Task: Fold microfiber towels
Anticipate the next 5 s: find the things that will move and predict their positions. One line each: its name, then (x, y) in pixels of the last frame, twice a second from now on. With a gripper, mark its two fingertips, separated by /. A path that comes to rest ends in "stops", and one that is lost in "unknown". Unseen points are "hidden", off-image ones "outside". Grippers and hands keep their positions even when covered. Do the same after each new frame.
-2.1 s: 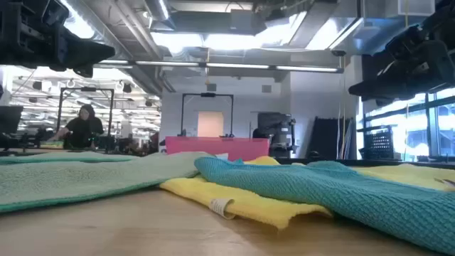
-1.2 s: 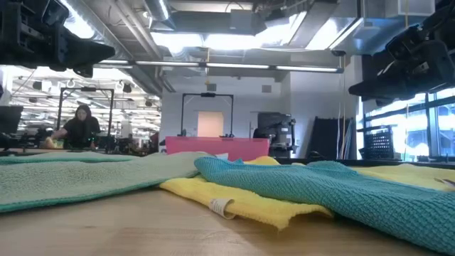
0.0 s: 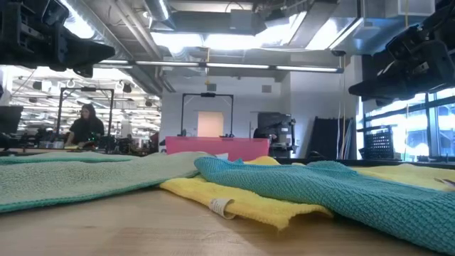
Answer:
robot's left gripper: (114, 52)/(114, 52) (114, 52)/(114, 52) (116, 52)/(116, 52) outside outside outside outside outside outside outside (189, 29)/(193, 20)
robot's right gripper: (349, 92)/(348, 93) (344, 98)/(344, 98) (340, 60)/(340, 61) (332, 6)/(332, 8) outside outside (271, 26)/(273, 35) (272, 61)/(278, 73) (275, 92)/(282, 101) (279, 107)/(286, 114) (295, 93)/(300, 101)

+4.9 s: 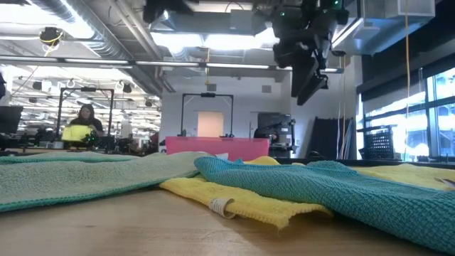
robot's left gripper: (194, 18)/(198, 9) (152, 72)/(155, 66) (140, 108)/(143, 104) (126, 138)/(123, 134) (141, 149)/(135, 145) (132, 171)/(125, 167) (128, 165)/(121, 160) (111, 170)/(104, 165) (107, 158)/(107, 157) (101, 146)/(101, 146) (109, 130)/(109, 130)
robot's right gripper: (294, 96)/(299, 104) (298, 84)/(302, 94) (292, 75)/(295, 87) (285, 36)/(287, 54) (283, 30)/(287, 49) (283, 28)/(289, 47) (281, 31)/(286, 49) (282, 31)/(286, 49) (282, 32)/(285, 49) (280, 35)/(284, 51) (276, 49)/(282, 68)

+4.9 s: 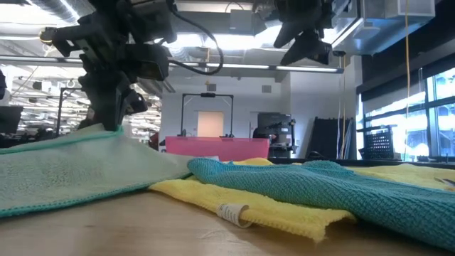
pale green microfiber towel: (76, 169) (77, 173) (69, 165) (70, 146) (96, 125) (149, 111) (188, 93) (195, 86) (192, 80) (184, 73) (182, 80)
yellow microfiber towel: (250, 202) (250, 202) (250, 202) (249, 202) (246, 201) (242, 200) stops
robot's left gripper: (111, 131)/(111, 131) (106, 131)/(103, 128) (86, 119)/(86, 119) (97, 53)/(97, 53) (147, 6)/(147, 6) outside outside outside outside outside outside
robot's right gripper: (276, 48)/(282, 65) (280, 53)/(286, 72) (279, 53)/(285, 72) (276, 53)/(282, 72) outside/(249, 21) outside/(232, 1) outside outside outside outside outside

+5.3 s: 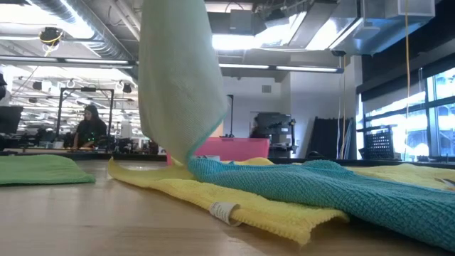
pale green microfiber towel: (181, 84) (183, 82) (171, 80) (170, 82) (173, 84) (173, 86) (181, 72) (172, 77) (154, 88) (126, 99) (133, 98)
robot's right gripper: outside outside outside outside outside outside outside outside outside/(199, 2) outside outside

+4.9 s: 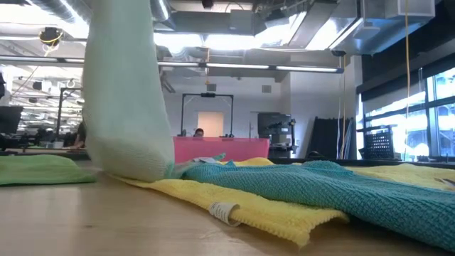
pale green microfiber towel: (127, 100) (145, 93) (118, 105) (61, 147) (68, 152) (72, 155) (74, 158) (73, 156) (71, 153) (70, 150) (70, 146)
robot's left gripper: outside outside outside outside outside (2, 0)/(2, 0) outside outside (8, 7)/(8, 7) (21, 13)/(21, 13) (23, 10)/(23, 10)
robot's right gripper: outside outside (213, 42)/(207, 58) (212, 82)/(209, 98) (171, 85)/(172, 107) (104, 83)/(114, 119) (103, 128)/(116, 154) (87, 124)/(101, 154) (99, 126)/(115, 150) (100, 138)/(117, 156) (81, 135)/(99, 159)

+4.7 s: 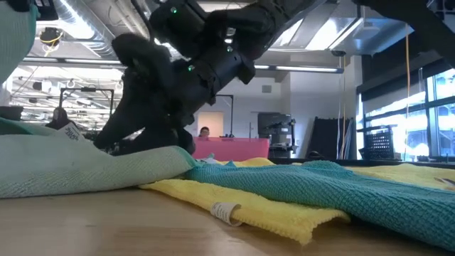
pale green microfiber towel: (69, 149) (70, 144) (71, 139) (72, 136) (75, 126) (101, 97) (159, 74) (161, 110) (126, 123) (122, 116) (125, 134)
robot's left gripper: (21, 11)/(21, 11) (27, 12)/(27, 12) (35, 13)/(35, 13) (50, 17)/(50, 17) (60, 17)/(60, 17) outside outside (106, 18)/(106, 18) (90, 17)/(90, 17) (64, 3)/(64, 3) outside
robot's right gripper: (99, 147)/(117, 164) (60, 109)/(78, 139) (55, 95)/(73, 128) (52, 79)/(64, 108) (55, 82)/(59, 93) (116, 7)/(116, 8) outside (217, 74)/(217, 75) (265, 110)/(262, 120) (317, 135)/(304, 149) (334, 135)/(323, 151)

